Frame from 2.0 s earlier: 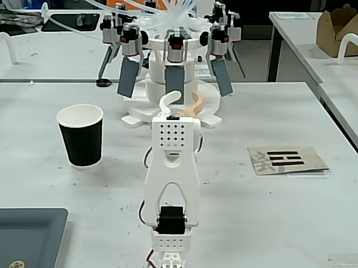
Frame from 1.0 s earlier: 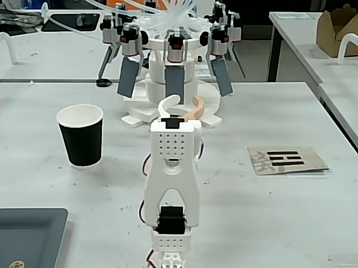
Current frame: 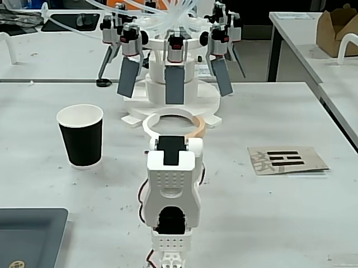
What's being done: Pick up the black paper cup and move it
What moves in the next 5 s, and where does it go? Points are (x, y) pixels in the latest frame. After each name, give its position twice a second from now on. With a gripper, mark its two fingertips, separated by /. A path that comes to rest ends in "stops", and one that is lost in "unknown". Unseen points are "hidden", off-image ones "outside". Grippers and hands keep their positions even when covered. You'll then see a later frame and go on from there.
robot gripper: (174, 111)/(193, 117) (130, 122)/(183, 118) (101, 133)/(173, 124) (92, 147)/(164, 136) (79, 147)/(151, 130) (67, 143)/(135, 119) (53, 136)/(120, 112) (43, 133)/(108, 109) (38, 132)/(103, 109) (36, 132)/(99, 110) (48, 125)/(99, 110)

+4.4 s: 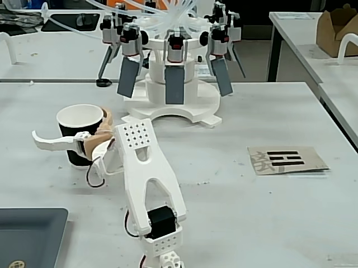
black paper cup: (81, 136) (81, 136) (82, 135) (85, 134) (91, 132) (102, 128) (115, 123) (129, 122) (143, 122) (157, 125) (172, 128)
robot gripper: (34, 133)/(100, 110) (45, 126)/(99, 110) (57, 120)/(99, 111) (66, 117)/(99, 111) (75, 115)/(104, 111) (85, 111)/(114, 107) (99, 107)/(129, 103) (115, 105)/(145, 102) (129, 105)/(160, 103) (145, 107)/(176, 107) (162, 110)/(192, 111)

